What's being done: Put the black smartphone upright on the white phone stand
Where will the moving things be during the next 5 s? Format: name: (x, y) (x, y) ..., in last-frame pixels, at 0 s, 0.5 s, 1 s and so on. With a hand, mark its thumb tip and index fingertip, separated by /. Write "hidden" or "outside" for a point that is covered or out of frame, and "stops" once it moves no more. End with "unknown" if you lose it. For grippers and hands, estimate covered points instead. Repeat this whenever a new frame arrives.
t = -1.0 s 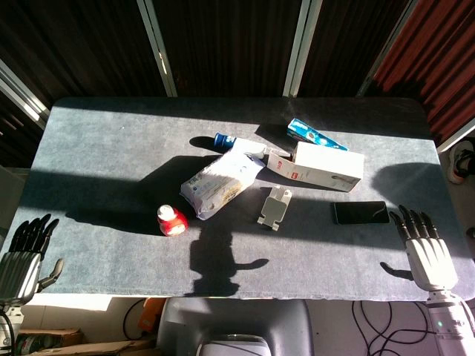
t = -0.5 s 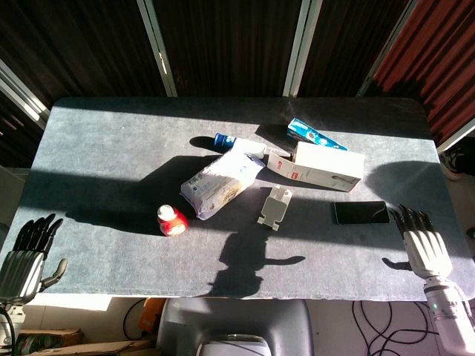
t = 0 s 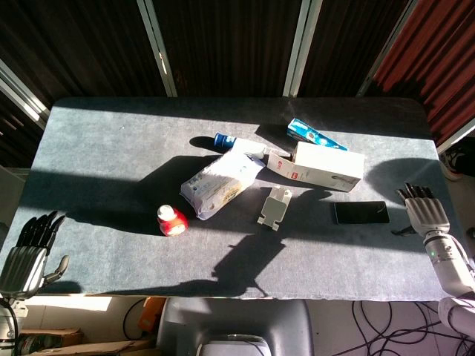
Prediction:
black smartphone: (361, 213) (361, 213) (361, 212) (360, 210) (358, 210) (356, 210) (353, 205) (338, 202) (308, 199) (298, 184) (291, 194)
left robot hand: (67, 256)/(65, 216) (67, 254)/(65, 215) (65, 254)/(63, 214) (65, 254)/(62, 214) (65, 254)/(62, 214) (65, 254)/(62, 214) (63, 254)/(61, 214) (60, 252)/(56, 212) (55, 254)/(49, 213) stops
right robot hand: (391, 232)/(398, 191) (382, 225)/(384, 192) (372, 225)/(372, 195) (368, 224)/(367, 196) (366, 224)/(365, 197) (364, 223)/(364, 196) (364, 216)/(361, 188) (353, 212)/(340, 185) (322, 206)/(303, 185) (309, 190)/(290, 171) (302, 200)/(276, 186)

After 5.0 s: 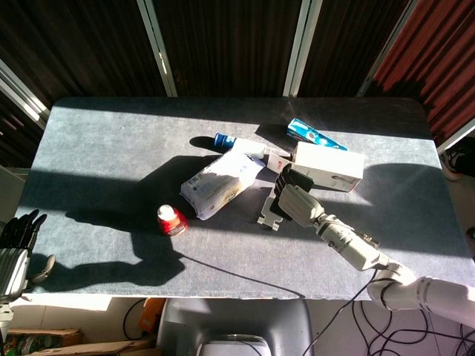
black smartphone: (291, 194) (284, 199) (279, 203) (278, 204) (282, 202) stops
left robot hand: (53, 256)/(46, 215) (52, 256)/(44, 214) (47, 255)/(39, 214) (47, 255)/(38, 214) (45, 256)/(36, 215) (45, 257)/(36, 217) (46, 257)/(36, 217) (45, 256)/(34, 215) (45, 256)/(35, 215) (43, 257)/(34, 216) (50, 259)/(41, 218)
right robot hand: (302, 200)/(276, 186) (295, 207)/(266, 192) (289, 210)/(260, 195) (289, 211)/(259, 196) (292, 210)/(263, 193) (292, 210)/(262, 192) (295, 208)/(257, 186) (295, 205)/(255, 185) (297, 202)/(254, 182) (288, 208)/(259, 182) (334, 240)/(327, 194)

